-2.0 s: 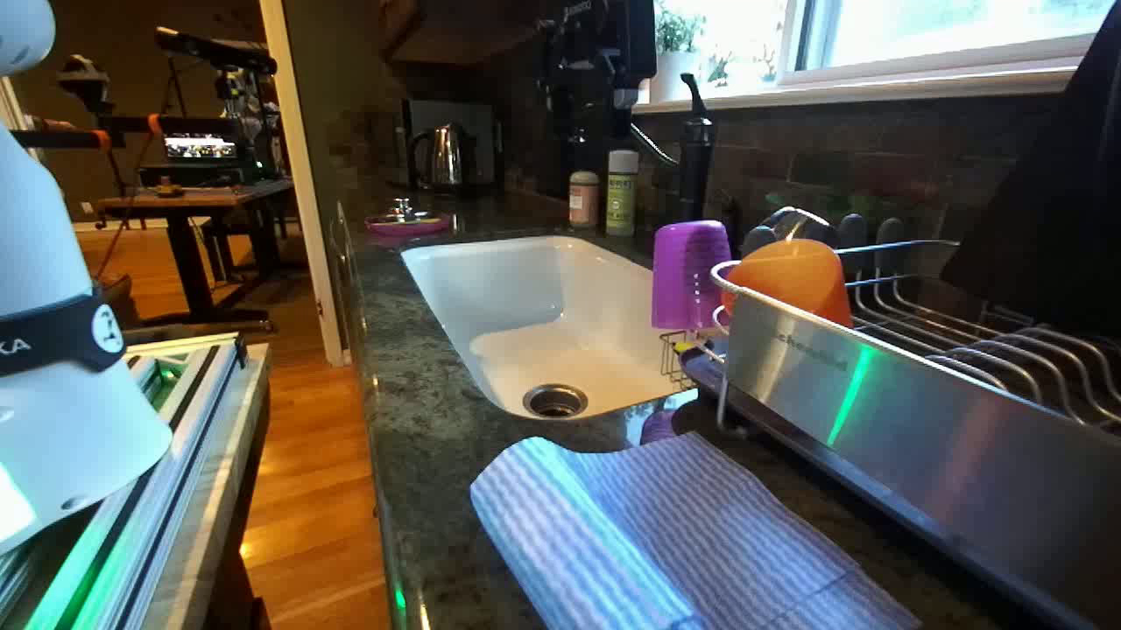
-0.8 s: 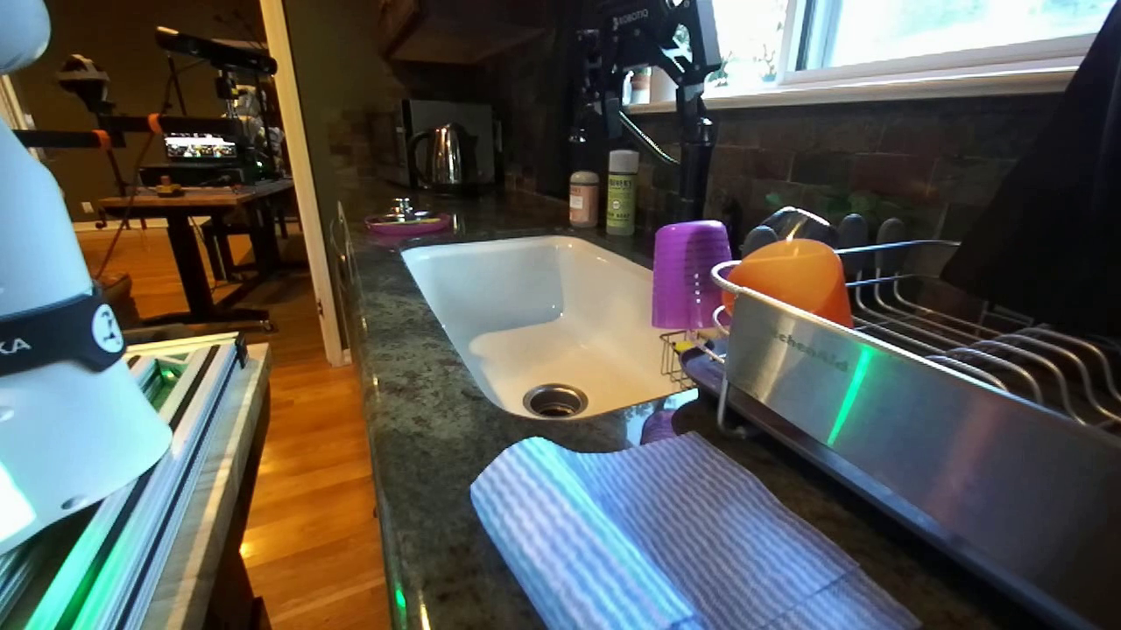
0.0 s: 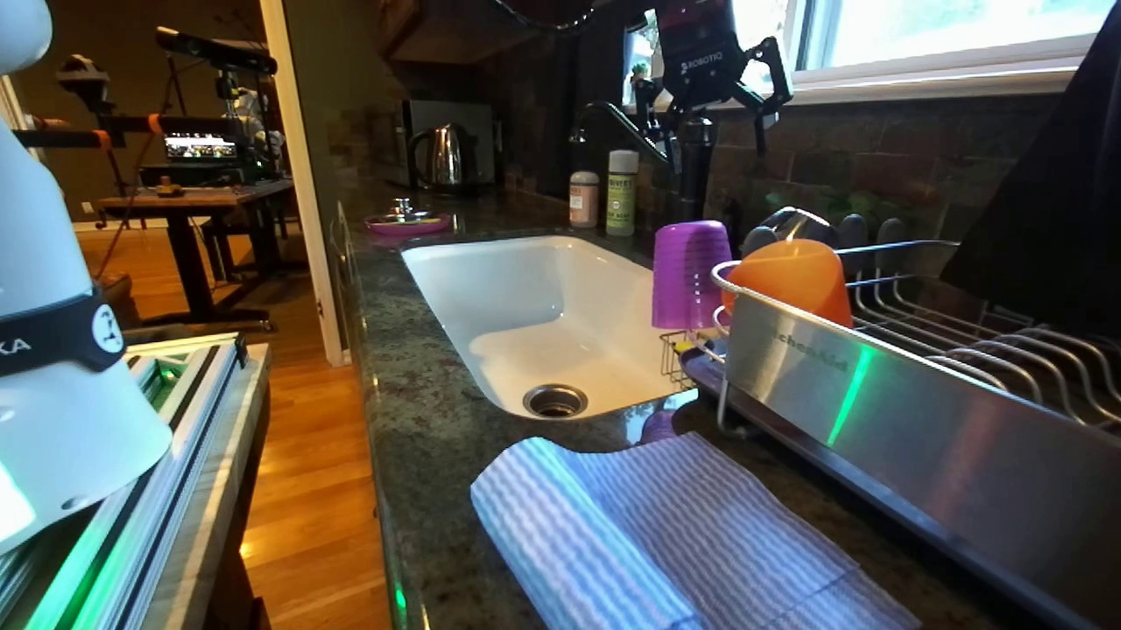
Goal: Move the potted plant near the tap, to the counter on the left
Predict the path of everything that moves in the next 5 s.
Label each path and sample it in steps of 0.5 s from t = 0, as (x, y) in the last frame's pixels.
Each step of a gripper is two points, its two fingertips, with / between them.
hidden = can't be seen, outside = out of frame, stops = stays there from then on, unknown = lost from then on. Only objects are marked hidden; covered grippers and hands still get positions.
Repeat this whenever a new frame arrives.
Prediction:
gripper: (764, 156)/(682, 173) (768, 185)/(696, 207) (774, 187)/(704, 214) (790, 230)/(726, 258) (812, 238)/(755, 267) (811, 245)/(781, 262) (808, 250)/(798, 256) (803, 228)/(794, 233) (793, 205)/(784, 211) (789, 220)/(750, 241) (763, 236)/(702, 260)

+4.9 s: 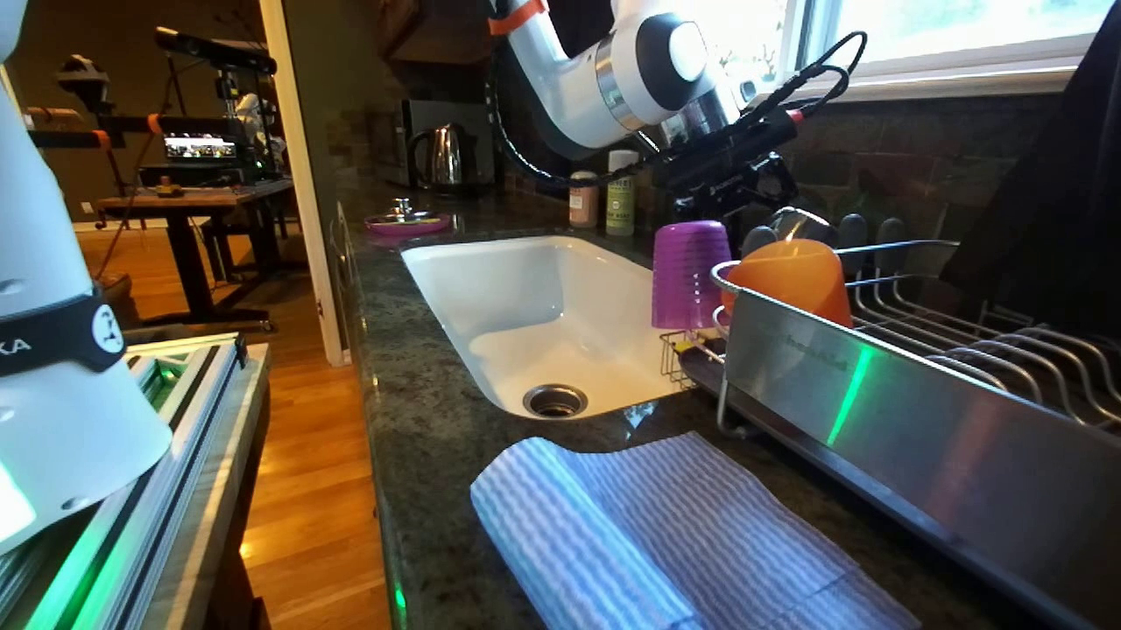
small leafy plant in grey pot: (776, 264) (776, 264) (776, 264) (776, 264) (776, 264) (776, 264) (776, 264) (776, 264) (775, 261) (776, 239) (781, 192)
gripper: (778, 234)/(717, 260) (751, 237)/(690, 258) (781, 250)/(714, 274) (804, 256)/(740, 285) (793, 239)/(734, 270) (778, 242)/(721, 271) (782, 247)/(736, 272) (788, 251)/(774, 258) (788, 251)/(779, 256) (759, 231)/(750, 236) (760, 211)/(749, 216)

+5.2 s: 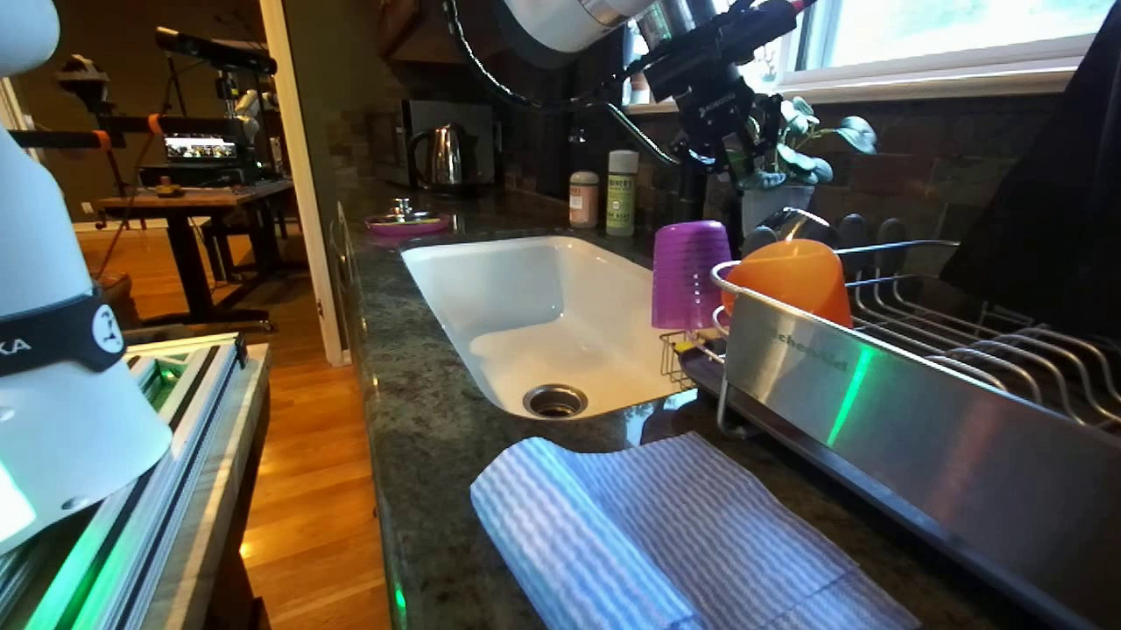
small leafy plant in grey pot: (783, 171) (752, 89) (722, 7) (646, 2) (634, 5) (583, 28) (537, 51) (518, 79) (501, 105) (500, 116) (483, 154)
gripper: (753, 189)/(742, 194) (743, 101)/(732, 108) (702, 15)/(692, 23) outside outside/(615, 6) (569, 29)/(564, 34) (525, 66)/(521, 69) (501, 103)/(500, 106) (501, 114)/(501, 117) (499, 128)/(498, 131) (479, 164)/(478, 168)

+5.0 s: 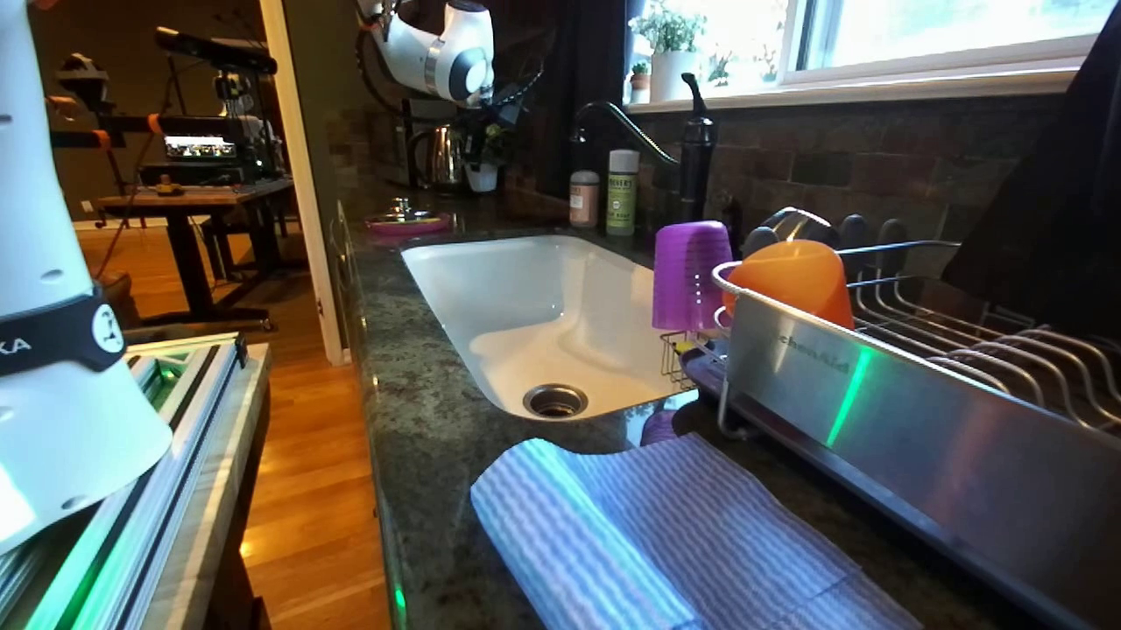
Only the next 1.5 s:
small leafy plant in grey pot: (483, 154) (480, 177) stops
gripper: (479, 164)/(478, 168) (475, 186)/(473, 190) stops

